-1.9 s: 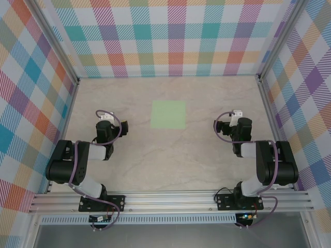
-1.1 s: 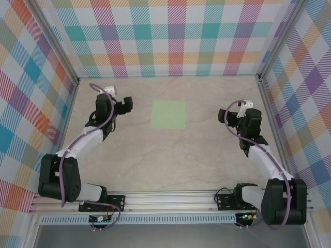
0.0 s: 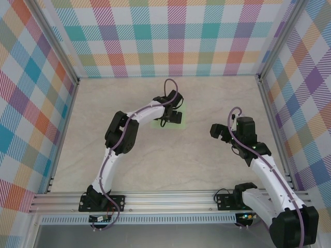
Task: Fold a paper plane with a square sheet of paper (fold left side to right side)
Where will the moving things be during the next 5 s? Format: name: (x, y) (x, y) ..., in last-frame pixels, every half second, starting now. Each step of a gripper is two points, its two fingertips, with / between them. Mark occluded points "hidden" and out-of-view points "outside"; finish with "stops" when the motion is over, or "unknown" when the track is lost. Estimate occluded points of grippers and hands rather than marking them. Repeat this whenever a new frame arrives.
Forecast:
light green paper sheet: (169, 115) (170, 125) (170, 137) (170, 137) (170, 137) (170, 137) (170, 137) (173, 130) (177, 120) (177, 110) (174, 110)
robot's left gripper: (161, 118)/(177, 121) (163, 129)/(179, 132) (162, 143)/(179, 146) (157, 147)/(172, 145) (161, 147)/(171, 142) (160, 148)/(171, 143) (160, 148)/(170, 143) (147, 142)/(158, 135) (142, 129)/(149, 122) (147, 104)/(151, 101) (161, 108)/(164, 108)
robot's right gripper: (213, 128)/(230, 132) (214, 129)/(231, 133) (213, 130)/(229, 135) (194, 130)/(210, 132) (173, 118)/(188, 119) (169, 123)/(185, 122) (164, 131)/(177, 130) (170, 136)/(174, 136) (176, 123)/(179, 124) (181, 110)/(182, 110) (178, 111)/(178, 111)

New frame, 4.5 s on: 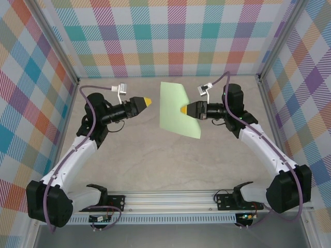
light green paper sheet: (177, 110) (174, 110) (174, 114) (171, 128) (166, 142) (166, 140) (171, 140) (172, 140) (172, 139) stops
robot's left gripper: (147, 104)/(151, 101) (160, 108)/(164, 107) (162, 111)/(163, 111) (159, 126)/(159, 126) (152, 141)/(152, 141) (153, 138)/(154, 137) (166, 137)/(172, 134) (169, 139)/(175, 136) (170, 139)/(174, 137) (167, 138)/(174, 135) (160, 137)/(169, 135)
robot's right gripper: (181, 110)/(182, 110) (178, 111)/(178, 111) (179, 113)/(181, 112) (187, 120)/(200, 120) (184, 139)/(187, 140) (177, 142)/(180, 143) (177, 142)/(180, 143) (182, 134)/(186, 136) (176, 133)/(178, 135) (177, 133)/(177, 133) (181, 135)/(181, 135)

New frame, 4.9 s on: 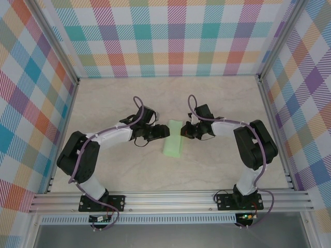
robot's left gripper: (160, 137)/(169, 135) (164, 135)/(172, 133) (166, 138)/(172, 137) (166, 138)/(173, 137) (166, 138)/(173, 137) (166, 138)/(173, 137) (166, 138)/(173, 137) (166, 138)/(173, 137) (166, 138)/(173, 137) (162, 138)/(172, 137) (175, 134)/(179, 133)
robot's right gripper: (180, 135)/(180, 135) (180, 136)/(181, 136) (182, 136)/(187, 138) (190, 133)/(197, 135) (191, 137)/(198, 139) (190, 137)/(197, 139) (187, 138)/(188, 138) (181, 140)/(181, 140) stops

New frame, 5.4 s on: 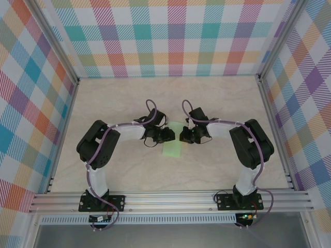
robot's left gripper: (170, 139)/(174, 138) (163, 139)/(167, 138) (167, 136)/(170, 135) (170, 139)/(172, 139) (170, 140)/(172, 139) (170, 140)/(172, 139) (168, 145)/(170, 144) (163, 154)/(165, 154) (159, 157)/(161, 157) (169, 145)/(171, 144) (168, 146)/(170, 146)
robot's right gripper: (180, 141)/(181, 141) (180, 141)/(180, 141) (180, 141)/(180, 141) (179, 140)/(180, 141) (177, 128)/(177, 128) (173, 128)/(173, 128) (174, 130)/(174, 130) (174, 131)/(174, 131) (174, 131)/(174, 131) (174, 131)/(174, 131) (179, 126)/(180, 126)

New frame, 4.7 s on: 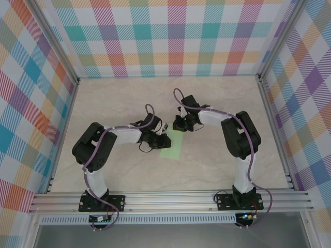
robot's left gripper: (168, 146)/(170, 146) (168, 146)/(170, 146) (169, 145)/(170, 145) (173, 137)/(175, 137) (171, 132)/(173, 131) (171, 124)/(172, 123) (171, 120)/(173, 119) (164, 115)/(166, 114) (164, 121)/(166, 120) (172, 131)/(174, 130) (172, 132)/(174, 131)
robot's right gripper: (174, 129)/(175, 129) (177, 145)/(177, 145) (175, 152)/(175, 152) (175, 152)/(176, 152) (176, 151)/(177, 151) (176, 150)/(176, 150) (176, 150)/(176, 150) (177, 152)/(178, 152) (177, 154)/(178, 154) (177, 154)/(178, 154) (181, 133)/(181, 133)

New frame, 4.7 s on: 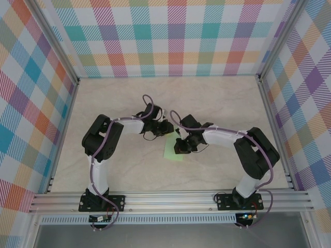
robot's left gripper: (172, 132)/(174, 131) (172, 132)/(174, 131) (172, 132)/(174, 131) (171, 132)/(173, 131) (171, 135)/(172, 135) (170, 139)/(172, 138) (168, 149)/(170, 149) (166, 152)/(168, 152) (171, 151)/(173, 151) (169, 162)/(172, 162) (168, 138)/(171, 137)
robot's right gripper: (176, 152)/(177, 152) (180, 126)/(180, 126) (176, 130)/(176, 130) (176, 130)/(176, 130) (176, 130)/(176, 130) (176, 130)/(176, 130) (175, 131)/(176, 131) (175, 131)/(176, 131) (175, 131)/(176, 131) (175, 131)/(176, 131) (177, 114)/(189, 115)

